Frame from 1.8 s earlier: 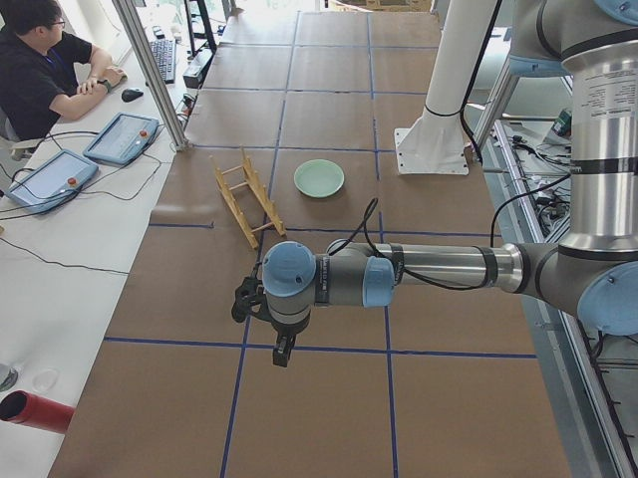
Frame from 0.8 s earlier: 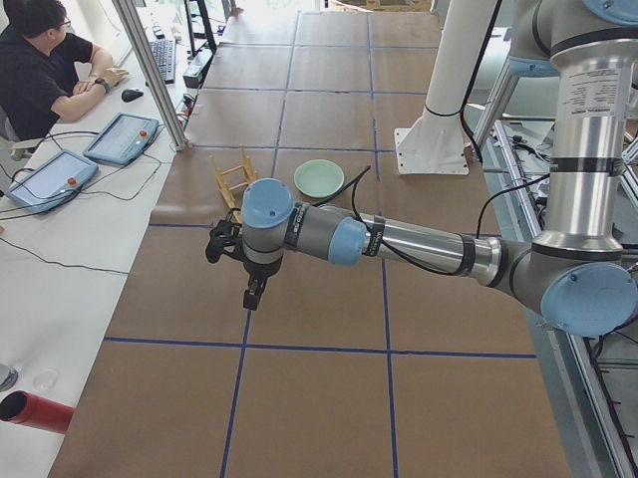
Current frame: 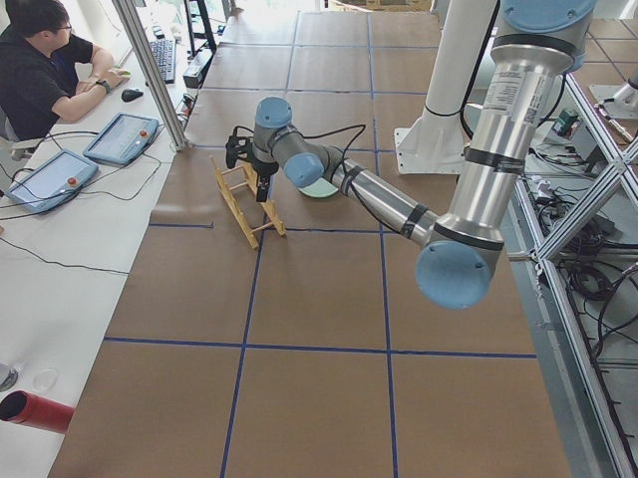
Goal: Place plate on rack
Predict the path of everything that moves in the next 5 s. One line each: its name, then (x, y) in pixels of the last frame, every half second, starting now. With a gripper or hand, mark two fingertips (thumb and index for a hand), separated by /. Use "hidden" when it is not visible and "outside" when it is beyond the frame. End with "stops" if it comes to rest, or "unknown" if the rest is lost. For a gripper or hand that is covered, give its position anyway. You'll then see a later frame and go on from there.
light green plate: (319, 178) (319, 178) (319, 178) (319, 178) (319, 168) (319, 157) (308, 137) (275, 102) (248, 92) (236, 116) (223, 140)
human hand on the left: (87, 84)/(96, 79) (87, 84)/(96, 80) (95, 79)/(105, 76) (104, 74)/(116, 72) stops
human hand on the right: (119, 70)/(130, 73) (118, 70)/(128, 73) (107, 73)/(112, 78) (97, 76)/(95, 84) stops
robot's left gripper: (261, 200)/(264, 176) (292, 156)/(286, 139) (312, 153)/(304, 142) (320, 168)/(313, 158) (319, 167)/(316, 163) (317, 157)/(317, 157) (301, 115)/(301, 115) (270, 76)/(269, 75) (252, 59)/(251, 58) (233, 84)/(232, 83) (219, 114)/(219, 113)

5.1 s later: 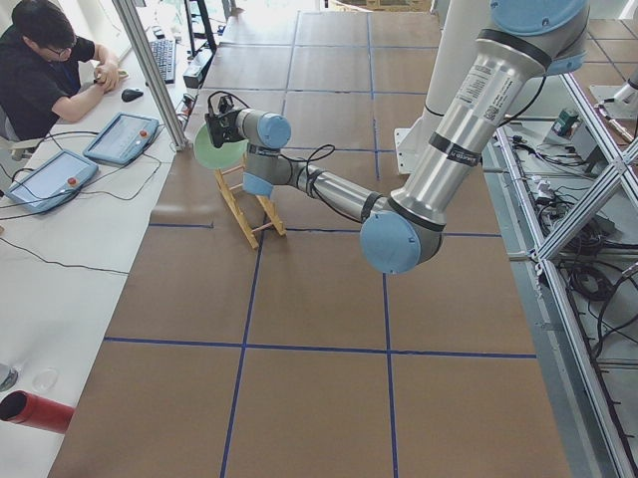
light green plate: (220, 145) (216, 142) (217, 144) (222, 147) (226, 152) (229, 157) stops
robot's left gripper: (219, 118)/(218, 117) (215, 118)/(215, 117) (213, 115)/(212, 114) (219, 122)/(219, 121) (225, 133)/(224, 127) (232, 148)/(227, 126) (249, 176)/(243, 151) (253, 209)/(258, 187) (255, 283)/(269, 255) (277, 335)/(287, 300) (279, 342)/(289, 307)

